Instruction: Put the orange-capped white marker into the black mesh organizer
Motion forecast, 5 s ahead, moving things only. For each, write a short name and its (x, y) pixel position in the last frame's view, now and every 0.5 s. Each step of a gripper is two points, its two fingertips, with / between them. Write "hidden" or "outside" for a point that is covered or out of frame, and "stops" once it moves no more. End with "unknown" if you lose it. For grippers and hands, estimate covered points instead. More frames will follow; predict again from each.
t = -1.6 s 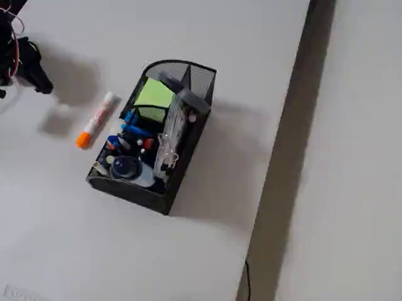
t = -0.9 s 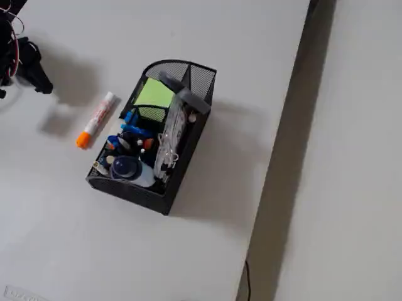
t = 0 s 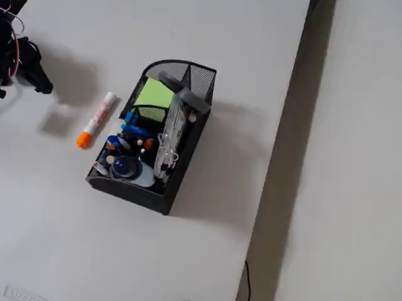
orange-capped white marker: (96, 120) (96, 120) (96, 120) (96, 120) (96, 121) (95, 121) (92, 114) (86, 94) (79, 75) (109, 93) (139, 112)
black robot gripper: (51, 90)/(47, 93) (50, 90)/(46, 94) (62, 95)/(53, 97) (93, 105)/(72, 102) (96, 114)/(78, 110) (99, 123)/(84, 117) (99, 118)/(86, 116) (95, 94)/(83, 101) (91, 70)/(80, 86) (120, 89)/(107, 107) (149, 108)/(133, 129)

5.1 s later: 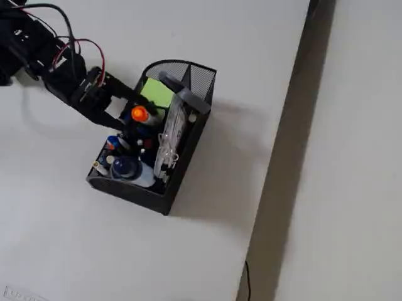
orange-capped white marker: (144, 116) (146, 122) (147, 128) (148, 132) stops
black robot gripper: (155, 112)/(138, 133) (122, 103)/(110, 118) (89, 94)/(81, 102) (66, 85)/(61, 89) (60, 82)/(55, 85) (57, 87)/(52, 90) stops

